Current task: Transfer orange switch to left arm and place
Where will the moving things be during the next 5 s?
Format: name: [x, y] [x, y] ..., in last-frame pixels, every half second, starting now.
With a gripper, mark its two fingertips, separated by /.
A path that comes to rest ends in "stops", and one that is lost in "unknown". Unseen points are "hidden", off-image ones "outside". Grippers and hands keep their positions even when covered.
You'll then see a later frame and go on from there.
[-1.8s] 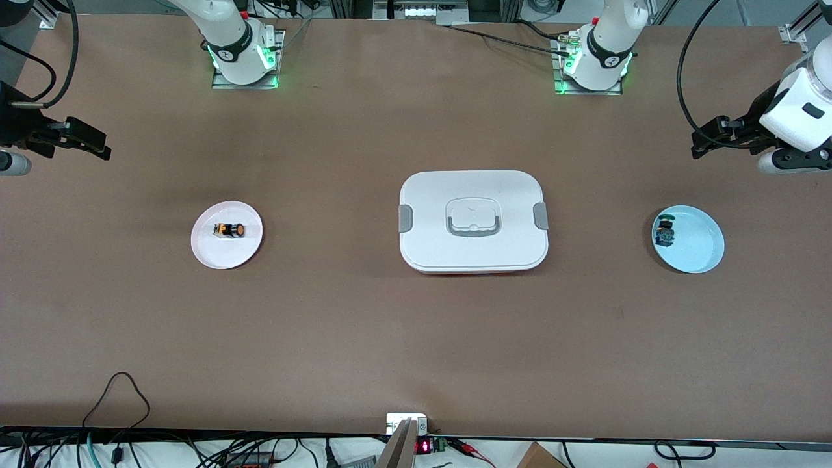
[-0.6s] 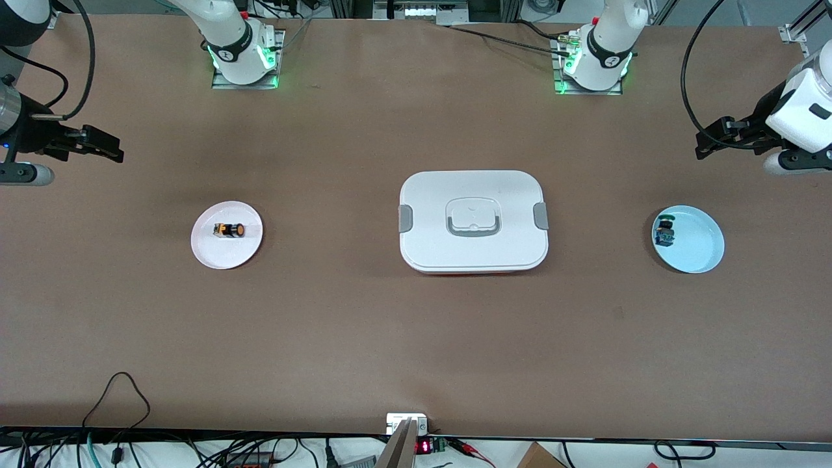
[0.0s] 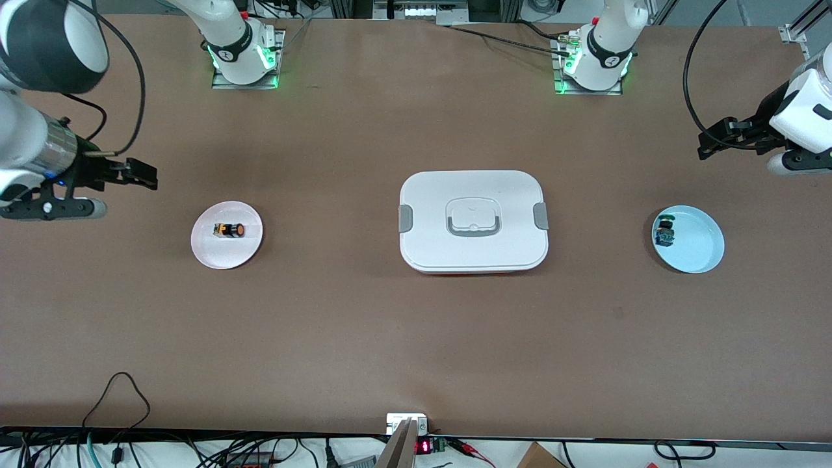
robot's right gripper: [105, 187]/[153, 186] [125, 212]/[171, 210] [160, 226]/[200, 225] [183, 225]/[219, 225] [192, 230]/[227, 229] [199, 231]/[232, 231] [206, 232]/[238, 232] [212, 232]/[243, 232] [213, 232]/[244, 232] [216, 231]/[244, 230] [220, 227]/[243, 226]

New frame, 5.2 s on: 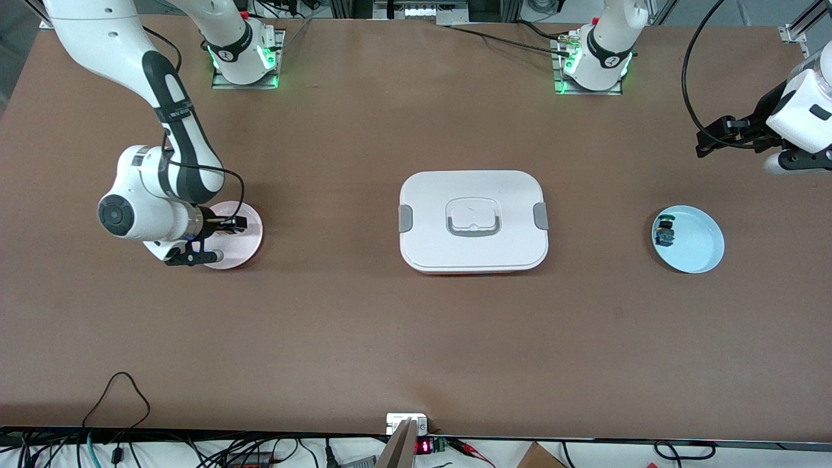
orange and black switch: [229, 226] [210, 225] [235, 214] [296, 194] [360, 174] [416, 166] [443, 170] [454, 170] [458, 170] [458, 170] [468, 174]
robot's left gripper: [700, 152]/[752, 149] [698, 152]/[751, 148] [672, 143]/[722, 142] [610, 140]/[644, 145] [574, 149]/[593, 152] [512, 147]/[518, 159] [454, 149]/[457, 164] [453, 156]/[455, 171] [451, 163]/[453, 171] stops
robot's right gripper: [218, 227]/[242, 225] [199, 228]/[225, 223] [230, 222]/[257, 208] [294, 201]/[310, 170] [357, 190]/[360, 151] [425, 184]/[421, 144] [460, 185]/[457, 146] [467, 185]/[465, 146] [466, 186]/[465, 147] [467, 187]/[466, 147] [463, 192]/[461, 140]

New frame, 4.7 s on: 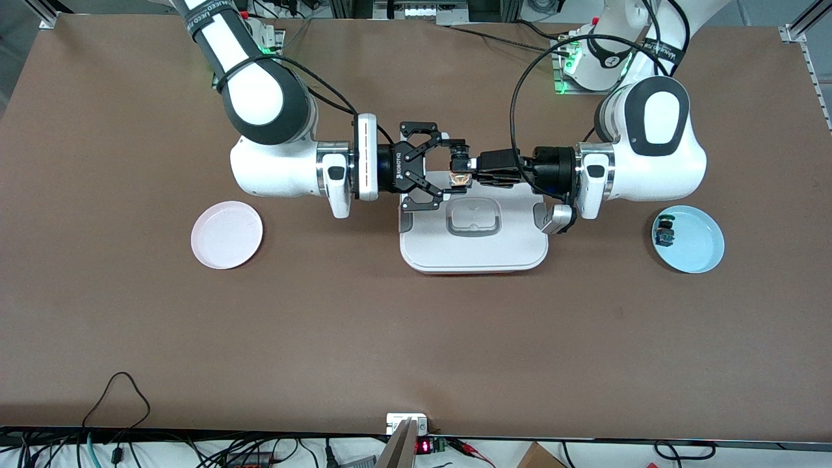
orange and black switch: [459, 170] [475, 177] [495, 185] [534, 198] hidden hidden hidden hidden [698, 244] stops
robot's left gripper: [454, 166]/[455, 172] [457, 168]/[458, 173] [486, 181]/[492, 189] [547, 196]/[558, 205] [615, 216]/[624, 227] [687, 223]/[692, 236] [702, 240]/[702, 253] [696, 241]/[696, 253] [694, 238]/[693, 250] [697, 231]/[696, 259] [724, 207]/[726, 244]
robot's right gripper: [466, 188]/[465, 144] [459, 196]/[458, 143] [387, 222]/[387, 169] [310, 230]/[310, 181] [295, 212]/[307, 179] [253, 201]/[285, 185] [167, 197]/[210, 188] [91, 194]/[137, 199] [78, 192]/[126, 196] [69, 186]/[117, 189] [58, 172]/[109, 175]

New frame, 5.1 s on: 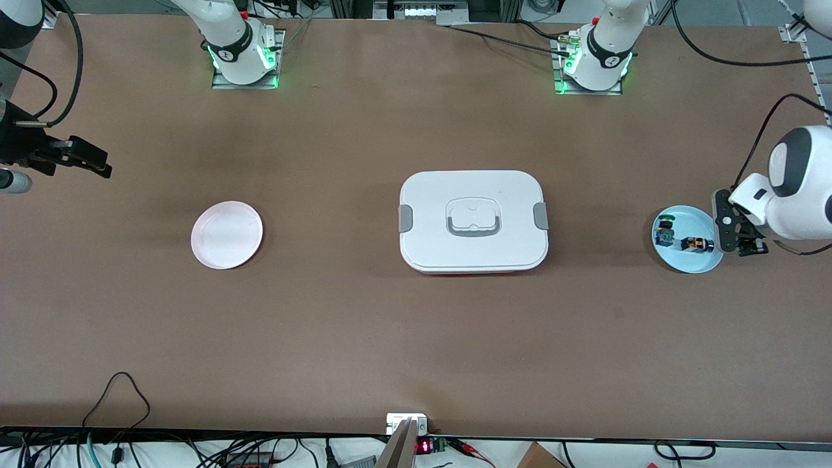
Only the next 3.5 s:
robot's left gripper: [728, 201]/[733, 239] [718, 179]/[746, 213] [678, 175]/[718, 194] [682, 176]/[731, 174] [698, 174]/[748, 173] [695, 174]/[746, 174] stops
robot's right gripper: [56, 171]/[107, 173] [66, 168]/[117, 169] [70, 164]/[121, 164] stops

